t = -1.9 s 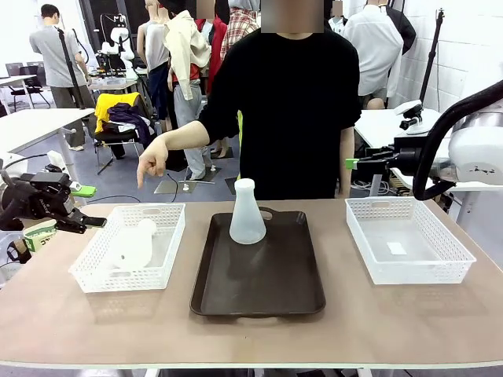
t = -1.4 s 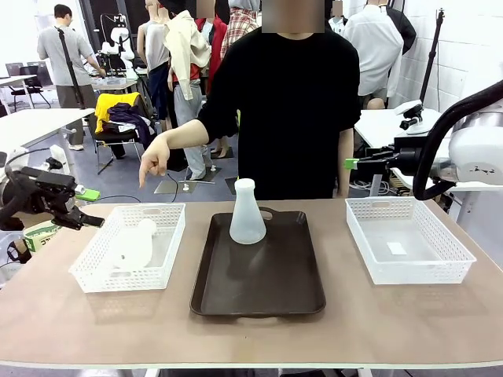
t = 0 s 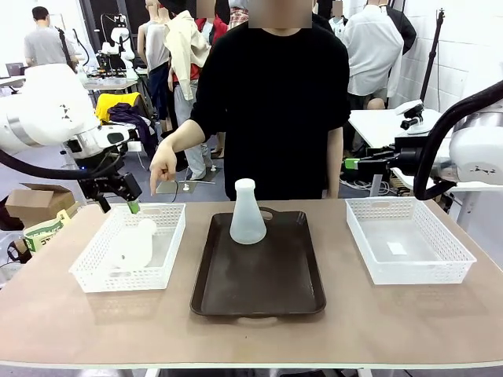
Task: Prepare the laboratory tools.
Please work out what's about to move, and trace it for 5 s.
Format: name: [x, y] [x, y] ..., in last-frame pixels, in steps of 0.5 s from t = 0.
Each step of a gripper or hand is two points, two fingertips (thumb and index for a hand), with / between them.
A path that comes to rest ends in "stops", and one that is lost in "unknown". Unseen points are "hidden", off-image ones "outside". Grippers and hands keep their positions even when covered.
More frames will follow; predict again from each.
human hand on the left: [163, 178]/[152, 195] [163, 177]/[153, 193] [163, 176]/[154, 192] [166, 178]/[158, 193] [167, 178]/[158, 193] [171, 180]/[162, 196] [178, 182]/[172, 194] [200, 187]/[193, 193] [207, 197]/[199, 204] [208, 201]/[202, 211] [210, 201]/[204, 211]
human hand on the right: [325, 196]/[329, 207] [321, 197]/[325, 208] [318, 197]/[321, 208] stops
robot's left gripper: [136, 214]/[110, 213] [138, 210]/[110, 208] [143, 210]/[114, 208] [158, 217]/[126, 211] [155, 221]/[122, 219] [160, 228]/[130, 227] [160, 232]/[130, 233] [159, 234]/[129, 235] [162, 233]/[133, 233] [159, 234]/[137, 235] [156, 236]/[140, 236]

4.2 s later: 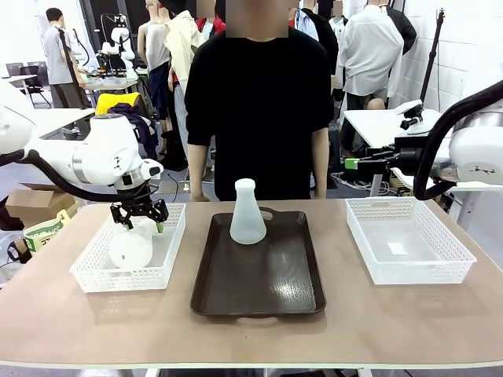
large translucent plastic flask: [134, 246] [131, 246] [129, 247] [127, 247] [127, 247] [127, 247] [123, 240] [110, 221] [102, 209] stops
human hand on the left: [207, 201]/[200, 210] [209, 201]/[203, 211] [211, 201]/[205, 212] [212, 201]/[207, 212] [214, 201]/[208, 212] [216, 201]/[210, 212] [221, 200]/[215, 212] [228, 199]/[222, 211] [232, 198]/[226, 210] [235, 199]/[230, 211] [237, 199]/[232, 211]
human hand on the right: [314, 197]/[318, 208] [314, 197]/[318, 208] [314, 197]/[318, 208] [314, 197]/[318, 208] [314, 197]/[319, 208] [315, 197]/[320, 208] [319, 197]/[324, 208] [325, 196]/[329, 207] [322, 196]/[326, 205] [305, 170]/[305, 181] [289, 180]/[287, 202]
robot's left gripper: [162, 232]/[134, 233] [156, 236]/[139, 236] [154, 237]/[138, 237] [153, 237]/[137, 237] [153, 237]/[137, 237] [153, 237]/[137, 237] [153, 234]/[137, 233] [140, 208]/[124, 209] [137, 190]/[120, 192] stops

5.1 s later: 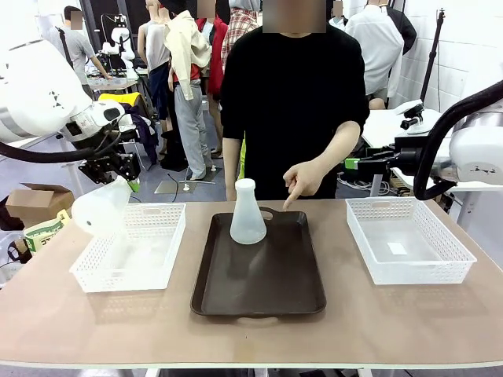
large translucent plastic flask: [101, 208] [106, 207] [125, 190] [167, 169] [188, 169] [189, 173] [233, 219] [258, 242] [265, 246] [267, 248] [264, 251]
human hand on the right: [286, 185]/[284, 209] [289, 179]/[285, 204] [290, 176]/[287, 203] [288, 176]/[285, 202] [287, 177]/[284, 203] [286, 177]/[283, 204] [288, 176]/[286, 201] [292, 173]/[289, 197] [307, 171]/[301, 189] [327, 177]/[321, 187] [341, 195]/[345, 205]
robot's left gripper: [137, 190]/[121, 192] [137, 190]/[121, 192] [164, 166]/[151, 170] [198, 137]/[191, 144] [218, 138]/[221, 143] [218, 140]/[220, 145] [258, 184]/[262, 181] [287, 215]/[288, 202] [290, 222]/[289, 210] [290, 222]/[290, 211] [283, 225]/[281, 213]

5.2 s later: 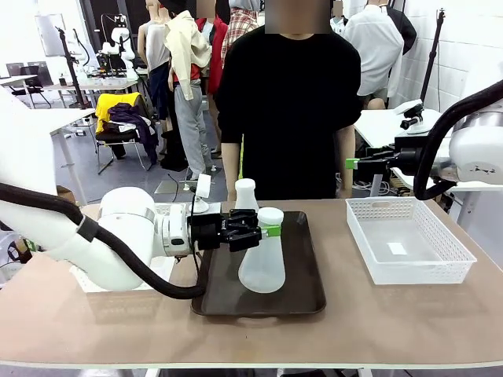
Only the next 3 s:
large translucent plastic flask: [263, 254] [261, 240] [259, 239] [263, 254] stops
robot's left gripper: [281, 230]/[278, 219] [277, 218]/[273, 208] [273, 213]/[269, 203] [275, 229]/[269, 213] [273, 248]/[268, 226] [269, 253]/[266, 230] [270, 253]/[266, 230]

